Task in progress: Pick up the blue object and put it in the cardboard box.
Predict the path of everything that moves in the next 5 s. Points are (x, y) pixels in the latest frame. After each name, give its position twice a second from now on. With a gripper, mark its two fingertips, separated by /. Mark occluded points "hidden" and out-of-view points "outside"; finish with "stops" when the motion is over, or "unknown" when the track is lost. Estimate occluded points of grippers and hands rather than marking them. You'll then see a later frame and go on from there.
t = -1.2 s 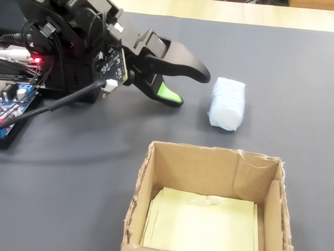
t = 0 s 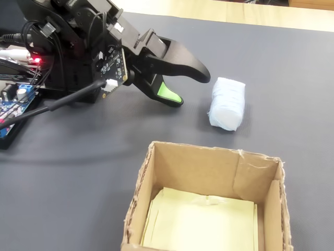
light blue cylindrical roll: (228, 104) (228, 104) (228, 104) (228, 104) (226, 105) (228, 99) (228, 87) (228, 73) (208, 124) (192, 231) (206, 230)
black robot gripper: (208, 79)/(181, 104) (209, 81)/(179, 101) (225, 68)/(190, 88) (241, 79)/(202, 92) (245, 98)/(210, 104) (247, 92)/(214, 101) (249, 74)/(219, 94) (250, 54)/(224, 86) (233, 110)/(211, 135) (243, 95)/(221, 125) (254, 59)/(228, 96)

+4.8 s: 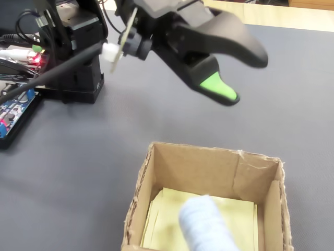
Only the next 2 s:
black robot gripper: (265, 64)/(237, 101) (239, 53)/(215, 88) (228, 61)/(202, 93) (216, 70)/(189, 98) (209, 75)/(182, 101)

